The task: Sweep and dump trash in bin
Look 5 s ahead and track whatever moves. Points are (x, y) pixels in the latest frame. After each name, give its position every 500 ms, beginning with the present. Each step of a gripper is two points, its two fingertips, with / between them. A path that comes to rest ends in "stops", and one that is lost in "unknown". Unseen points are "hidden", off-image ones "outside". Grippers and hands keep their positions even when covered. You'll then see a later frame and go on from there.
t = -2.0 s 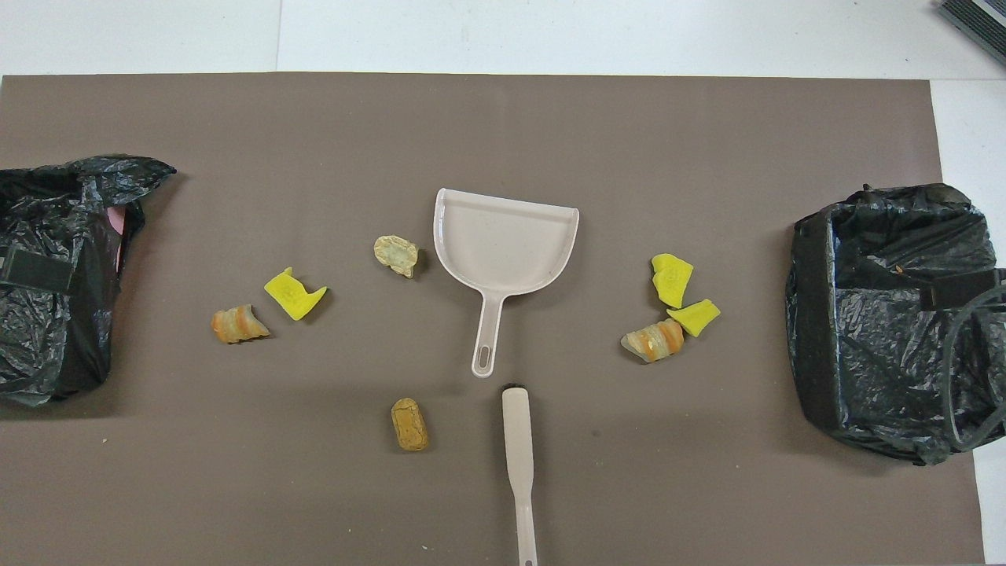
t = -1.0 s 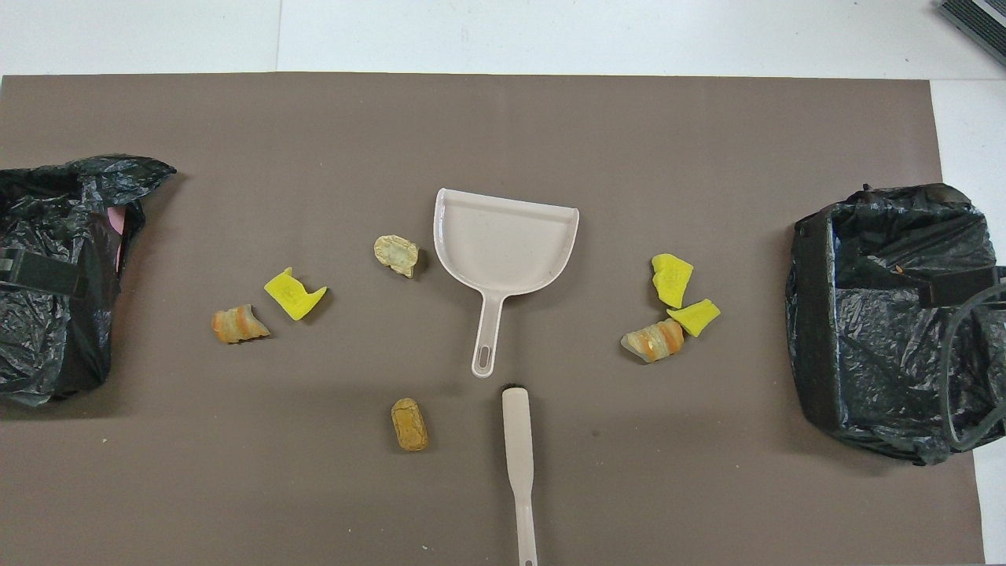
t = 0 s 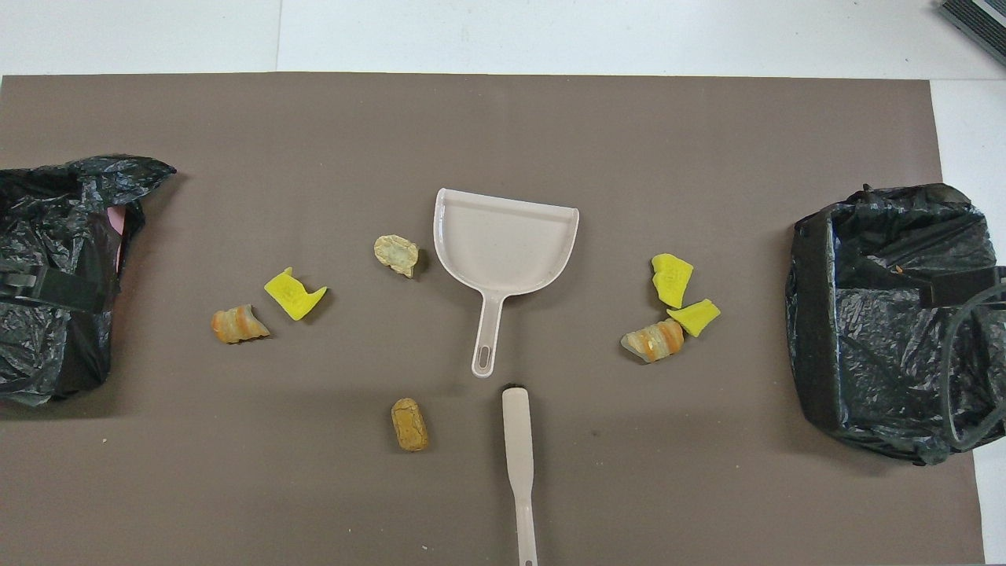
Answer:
beige hand brush: (520, 476) (520, 476) (520, 476) (520, 476) (520, 476) (520, 476) (520, 476) (520, 476) (518, 480) (472, 484) (386, 443)
robot's left gripper: (105, 303)/(19, 292) (215, 310)/(137, 298) (301, 333)/(227, 322) (383, 375)/(314, 365) (475, 438)/(410, 430) (534, 505)/(472, 493) (556, 524)/(496, 511) (540, 515)/(510, 509) (528, 516)/(511, 513) (482, 527)/(464, 526) (401, 483)/(381, 487)
robot's right gripper: outside/(931, 297) outside/(930, 298) outside/(930, 298) outside/(931, 298) outside/(931, 298) outside/(932, 298) outside/(932, 298) outside/(932, 299) outside/(932, 301) outside/(932, 301) (993, 306)/(903, 304)

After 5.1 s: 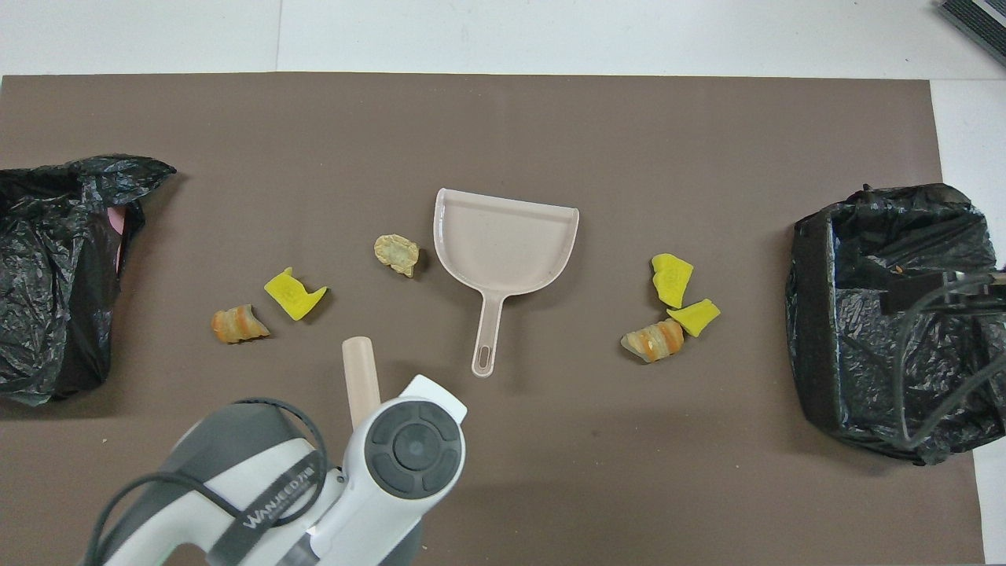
beige dustpan: (503, 261) (503, 261) (503, 261) (503, 261) (503, 262) (519, 251) (540, 259) (534, 320) (515, 339) (502, 346) (503, 344)
beige hand brush: (369, 434) (260, 374) (200, 358) (184, 354) (221, 353) (283, 362) (323, 355) (306, 312) (323, 288) (354, 318) (373, 343)
striped croissant piece: (239, 324) hidden hidden (243, 324) (271, 326) (336, 340) (383, 355) (383, 355) (383, 355) (383, 355) (394, 377)
notched yellow sponge scrap: (294, 294) (294, 294) (294, 294) (294, 294) (300, 293) (345, 301) (396, 315) (398, 313) (398, 313) (408, 321) (432, 354)
pale bread piece: (396, 253) (396, 253) (396, 253) (396, 253) (396, 253) (396, 253) (396, 253) (396, 253) (396, 253) (428, 270) (455, 289)
robot's left gripper: (382, 466)/(363, 470) (280, 398)/(261, 404) (211, 379)/(192, 383) (195, 377)/(176, 380) (244, 378)/(226, 377) (305, 392)/(289, 387) (333, 385)/(317, 379) (311, 338)/(295, 334) (323, 314)/(308, 307) (345, 346)/(332, 337) (361, 376)/(349, 363)
robot's right gripper: (965, 305)/(876, 303) (710, 294)/(636, 287) (549, 314)/(488, 300) (526, 337)/(467, 328) (513, 341)/(480, 336) (548, 316)/(528, 322) (637, 318)/(626, 337) (639, 324)/(637, 344) (605, 334)/(603, 354) (592, 345)/(590, 365) (596, 345)/(594, 365)

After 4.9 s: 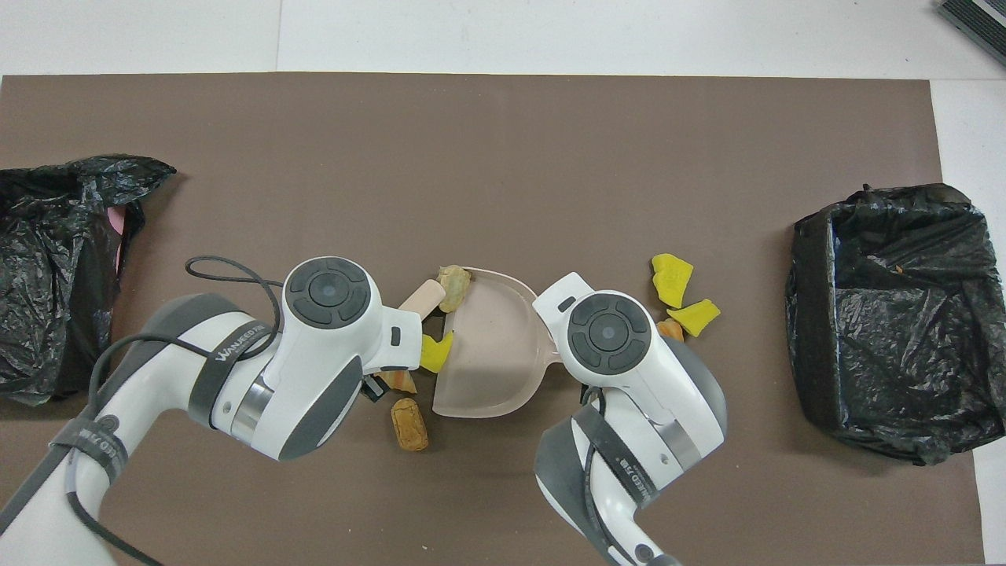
beige dustpan: (503, 344) (503, 344) (514, 368) (508, 391) (508, 401) (508, 401) (508, 401) (518, 398) (630, 357) (835, 319) (948, 317)
beige hand brush: (371, 343) (387, 347) (340, 387) (330, 426) (390, 454) (446, 449) (453, 441) (430, 419) (421, 420) (444, 452) (455, 466)
striped croissant piece: (393, 376) (399, 384) (399, 382) (399, 379) (407, 376) (464, 364) (482, 356) (497, 349) (607, 307) (814, 271) (912, 271)
notched yellow sponge scrap: (429, 351) (459, 377) (472, 405) (473, 431) (481, 439) (522, 431) (522, 431) (528, 426) (634, 394) (823, 366) (922, 366)
pale bread piece: (453, 288) (478, 300) (468, 328) (465, 352) (470, 365) (514, 368) (526, 372) (537, 369) (653, 332) (859, 307) (954, 311)
brown oblong nugget: (409, 424) (409, 424) (409, 424) (409, 424) (417, 422) (477, 406) (484, 394) (492, 388) (597, 347) (795, 308) (884, 305)
robot's left gripper: (357, 372)/(346, 360) (368, 384)/(356, 371) (344, 415)/(326, 411) (346, 458)/(328, 460) (407, 476)/(390, 480) (474, 474)/(457, 477) (493, 474)/(476, 477) (438, 432)/(420, 437) (431, 430)/(414, 435) (470, 483)/(453, 486) (471, 495)/(455, 498)
robot's right gripper: (596, 345)/(594, 365) (596, 345)/(594, 365) (601, 345)/(603, 365) (594, 359)/(600, 378) (596, 362)/(601, 381) (596, 362)/(602, 381) (596, 362)/(602, 381) (614, 357)/(619, 377) (727, 333)/(730, 356) (966, 322)/(964, 347) outside

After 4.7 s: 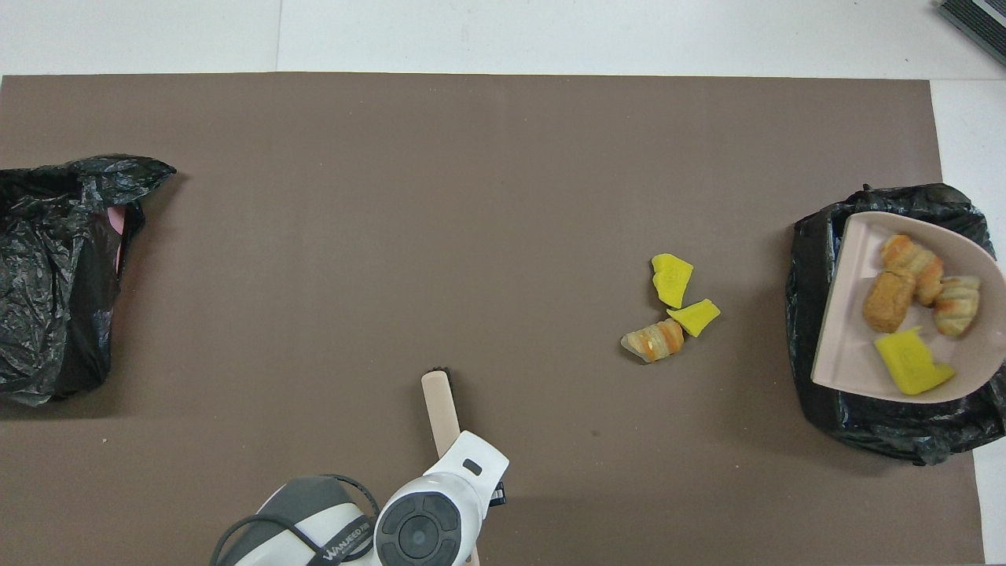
beige dustpan: (931, 311) (963, 322) (989, 332) (988, 334) (998, 326) (965, 299) (819, 249) (689, 211) (490, 196) (445, 202) (441, 207)
striped croissant piece: (912, 264) (913, 277) (907, 286) (867, 275) (860, 263) (860, 263) hidden hidden (860, 263) stops
notched yellow sponge scrap: (913, 362) (930, 370) (940, 381) (918, 402) (932, 402) (932, 402) hidden hidden (932, 402) stops
pale bread piece: (956, 305) (952, 317) (943, 331) (901, 354) (909, 347) hidden hidden hidden (909, 349) stops
brown oblong nugget: (888, 299) (880, 310) (872, 319) (870, 320) (868, 319) hidden hidden hidden (868, 319) stops
robot's left gripper: (471, 491)/(454, 494) (477, 487)/(443, 494) (453, 406)/(395, 422) (394, 328)/(333, 341) (303, 269)/(236, 277) (216, 260)/(144, 261) (145, 264)/(65, 263) (121, 270)/(36, 266) (122, 273)/(38, 268) (119, 272)/(33, 267) (129, 272)/(44, 265)
robot's right gripper: outside outside outside outside outside outside (837, 291)/(818, 310) (596, 297)/(574, 302) (468, 279)/(448, 278) (450, 285)/(431, 285) (476, 315)/(412, 315)

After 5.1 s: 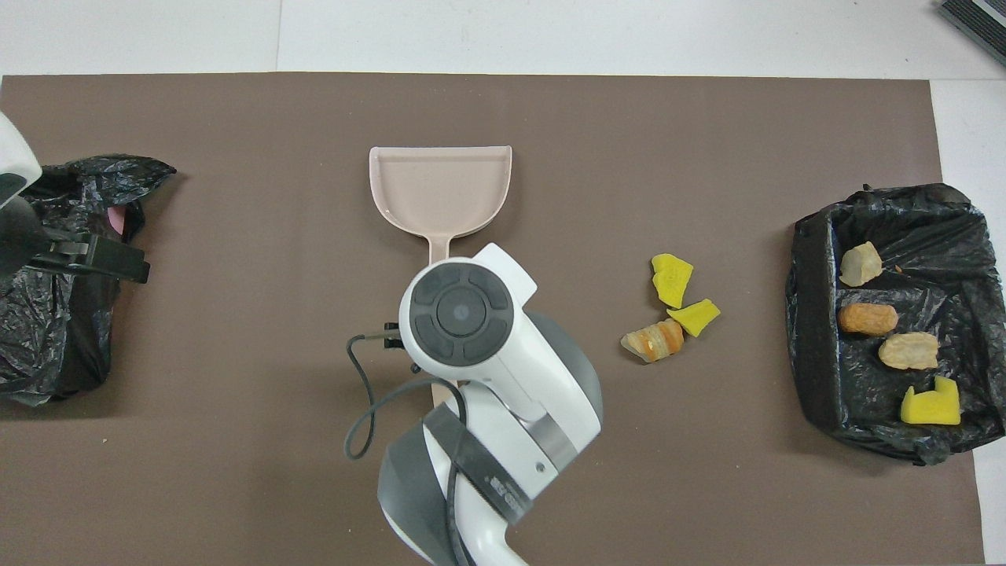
beige dustpan: (440, 208) (440, 208) (440, 208) (440, 208) (440, 208) (440, 208) (439, 207) (431, 202) (417, 206) (408, 215) (415, 244)
beige hand brush: (456, 467) (456, 467) (456, 467) (456, 467) (453, 464) (454, 458) (571, 400) (689, 344) (697, 339) (702, 335) (717, 356)
chunky yellow sponge scrap: (671, 278) (671, 278) (671, 278) (671, 278) (671, 278) (671, 278) (671, 278) (670, 278) (660, 276) (647, 276) (635, 277)
small yellow sponge wedge: (695, 316) (695, 316) (695, 316) (695, 316) (695, 316) (695, 316) (695, 316) (693, 316) (677, 313) (660, 313) (648, 316)
striped bread roll: (654, 340) (654, 340) (654, 340) (654, 340) (654, 340) (654, 340) (654, 340) (653, 340) (646, 342) (637, 346) (627, 352)
robot's left gripper: (138, 270)/(54, 262) (242, 262)/(167, 245) (339, 260)/(272, 242) (425, 257)/(363, 247) (458, 266)/(400, 258) (456, 267)/(406, 262) (442, 269)/(421, 267) (431, 261)/(412, 258) (389, 263)/(369, 256) (348, 272)/(333, 257) (332, 275)/(328, 255)
robot's right gripper: (483, 335)/(416, 336) (504, 469)/(436, 479) (504, 515)/(444, 530) (503, 525)/(446, 541) (479, 522)/(462, 527) (478, 512)/(461, 516) (589, 462)/(571, 465) (724, 394)/(705, 396) (775, 388)/(757, 392) (706, 385)/(690, 387) (757, 414)/(739, 415)

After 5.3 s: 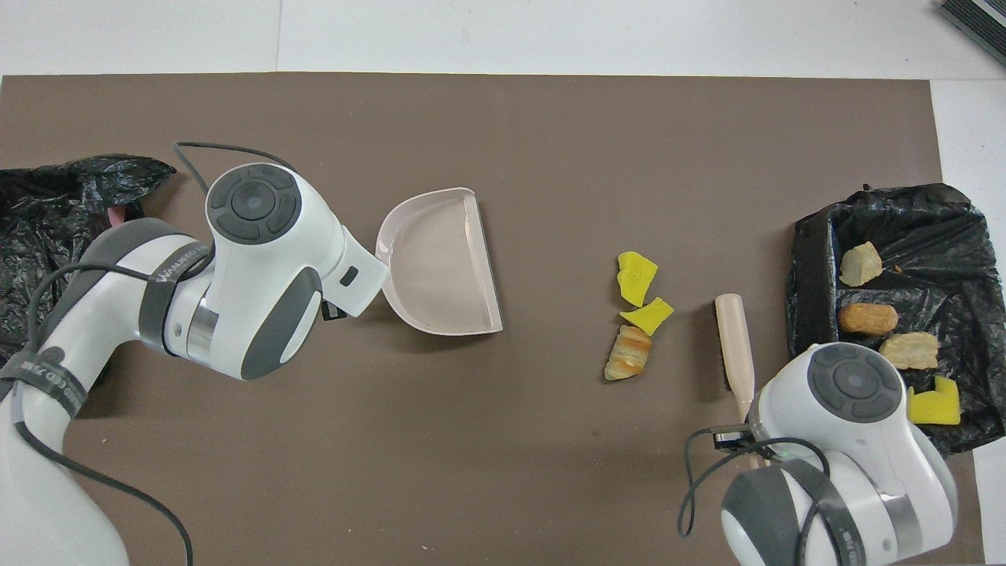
beige dustpan: (426, 267) (470, 314) (479, 318) (480, 318) (481, 319) (483, 322) (486, 323) (467, 301) (406, 246) (301, 203) (215, 190)
beige hand brush: (742, 385) (671, 398) (562, 404) (550, 395) (609, 354) (634, 332) (567, 365) (589, 401) (578, 462) (533, 483) (531, 492)
chunky yellow sponge scrap: (635, 277) (632, 275) (604, 280) (604, 280) (604, 280) (560, 299) (498, 326) (478, 304) (419, 253) (317, 214) (233, 201)
small yellow sponge wedge: (648, 316) (634, 314) (532, 289) (512, 286) (504, 285) (484, 288) (465, 290) (447, 267) (386, 215) (286, 170) (204, 154)
striped bread roll: (627, 352) (626, 354) (535, 360) (508, 358) (493, 357) (496, 361) (498, 363) (480, 341) (423, 291) (319, 256) (234, 247)
robot's left gripper: (345, 286)/(342, 266) (390, 322)/(389, 303) (402, 329)/(400, 309) (403, 329)/(402, 309) (401, 338)/(398, 318) (404, 353)/(399, 333) (406, 352)/(401, 333) (382, 328)/(376, 309) (331, 285)/(325, 265) (193, 230)/(188, 207) (47, 231)/(44, 207)
robot's right gripper: (760, 445)/(741, 446) (684, 452)/(667, 453) (569, 461)/(553, 461) (551, 452)/(533, 453) (721, 378)/(703, 383) (660, 383)/(644, 388) (580, 420)/(565, 424) (648, 481)/(628, 483) (588, 540)/(568, 541) (544, 555)/(526, 555) (545, 554)/(528, 555)

